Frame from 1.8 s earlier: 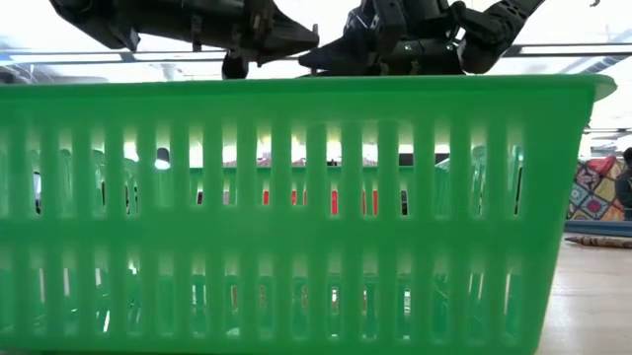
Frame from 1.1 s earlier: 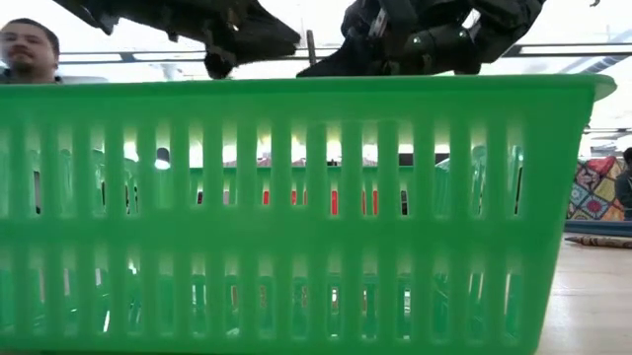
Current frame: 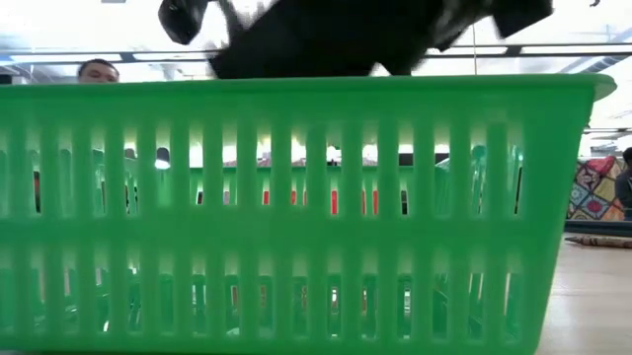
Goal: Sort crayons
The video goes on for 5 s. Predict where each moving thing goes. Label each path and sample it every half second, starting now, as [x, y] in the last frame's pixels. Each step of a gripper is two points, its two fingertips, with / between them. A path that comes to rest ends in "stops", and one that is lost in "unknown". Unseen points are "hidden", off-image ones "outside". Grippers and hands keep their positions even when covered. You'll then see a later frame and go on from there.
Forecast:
green plastic basket: [294, 215] [281, 214] [281, 214] [281, 214] [281, 214] [281, 214] [260, 214] [233, 213] [267, 218] [276, 219] [276, 219]
brown crayon: hidden [272, 259] [272, 259] [272, 259] [272, 259] [272, 259] [228, 268] [174, 280] [184, 302] [179, 311] [176, 313]
left gripper: [235, 0]/[231, 0] [235, 8]/[234, 15] [233, 11]/[231, 18] [229, 37]/[226, 47] [227, 68]/[223, 80] [239, 117]/[234, 124] [204, 145]/[191, 150] [157, 168]/[135, 171] [128, 161]/[100, 165] [187, 114]/[169, 121] [227, 69]/[221, 76]
right gripper: [209, 61]/[217, 79] [272, 76]/[281, 111] [292, 24]/[298, 35] [357, 60]/[363, 72] [403, 98]/[409, 109] [373, 138]/[383, 145] [361, 121]/[369, 128] [352, 91]/[358, 99] [384, 33]/[387, 45] [418, 83]/[425, 90] [438, 141]/[460, 147]

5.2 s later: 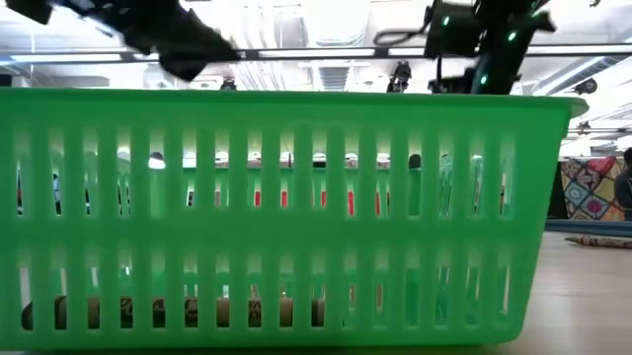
green crayon: hidden hidden hidden hidden hidden hidden hidden hidden [311, 148] [275, 303] [275, 302]
left gripper: [240, 52]/[237, 59] [239, 45]/[237, 58] [242, 50]/[239, 62] [244, 50]/[241, 63] [245, 50]/[242, 63] [244, 54]/[241, 67] [244, 57]/[240, 70] [242, 76]/[237, 87] [228, 114]/[219, 124] [203, 151]/[182, 158] [179, 183]/[144, 185]
right gripper: [444, 163]/[474, 168] [439, 202]/[469, 202] [434, 217]/[462, 217] [430, 224]/[452, 224] [430, 225]/[441, 225] [427, 206]/[436, 206] [413, 162]/[423, 164] [367, 84]/[371, 97] [314, 21]/[314, 57] [322, 17]/[327, 55] [369, 17]/[369, 40]

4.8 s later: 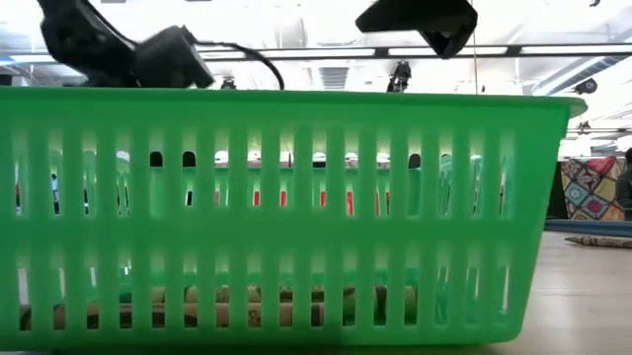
blue crayon: hidden hidden hidden hidden hidden hidden hidden hidden hidden [291, 91] [269, 173]
left gripper: [190, 177]/[158, 179] [163, 192]/[123, 192] [139, 194]/[100, 194] [158, 202]/[120, 202] [175, 215]/[142, 215] [174, 224]/[152, 224] [158, 214]/[148, 214] [133, 186]/[123, 188] [171, 149]/[159, 153] [250, 105]/[236, 112] [276, 162]/[255, 172]
right gripper: [357, 20]/[360, 30] [388, 12]/[381, 55] [382, 3]/[376, 48] [393, 4]/[384, 47] [409, 0]/[394, 41] [409, 0]/[393, 39] [406, 5]/[393, 43] [400, 17]/[395, 50] [421, 21]/[419, 50] [459, 20]/[459, 45] [486, 42]/[488, 63]

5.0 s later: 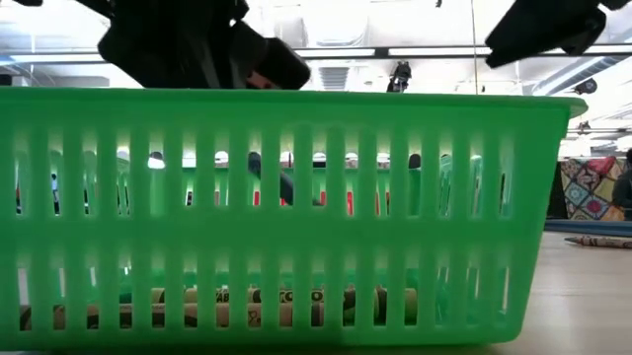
blue crayon: [269, 173] [291, 282] [257, 285] stops
left gripper: [276, 162]/[255, 172] [311, 113]/[284, 99] [293, 106]/[240, 82] [304, 2]/[286, 0] [283, 27]/[265, 4] [280, 33]/[263, 10] [280, 33]/[263, 10] [282, 30]/[264, 8] stops
right gripper: [486, 42]/[488, 63] [558, 123]/[573, 126] outside outside outside outside outside outside outside outside outside

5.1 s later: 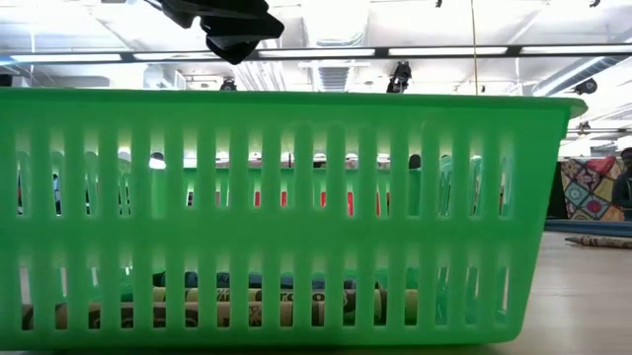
brown crayon: hidden hidden hidden hidden hidden hidden hidden [569, 143] [480, 111] [391, 78] [320, 52]
left gripper: [284, 29]/[268, 6] [282, 35]/[267, 13] [282, 38]/[267, 17] [282, 38]/[267, 17] [282, 38]/[267, 17] [284, 40]/[269, 20] [289, 59]/[278, 47] [288, 98]/[269, 101] [271, 78]/[256, 73] [254, 57]/[243, 45] [233, 50]/[223, 33]
right gripper: outside outside outside outside outside outside outside [534, 133]/[543, 139] [450, 94]/[455, 106] [366, 54]/[368, 74] [314, 32]/[314, 55]

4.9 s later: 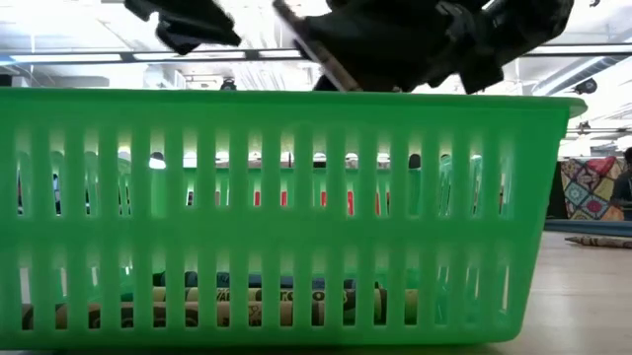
green crayon: [604, 242] [604, 242] [604, 242] [604, 242] [604, 242] [604, 242] hidden hidden [436, 88] [398, 33] [272, 284]
left gripper: [241, 41]/[233, 23] [201, 83]/[183, 75] [161, 125]/[133, 128] [166, 143]/[137, 145] [173, 148]/[143, 148] [173, 148]/[143, 148] [173, 148]/[143, 148] [173, 148]/[143, 148] [173, 148]/[143, 148] [169, 148]/[139, 148] [160, 146]/[130, 146]
right gripper: [299, 23]/[297, 47] [374, 68]/[380, 86] [449, 114]/[462, 125] [539, 179]/[576, 181] [582, 218]/[629, 216] [573, 217]/[613, 216] [516, 163]/[542, 165] [458, 109]/[470, 115] [416, 75]/[423, 87] [408, 19]/[391, 40] [300, 24]/[306, 35]

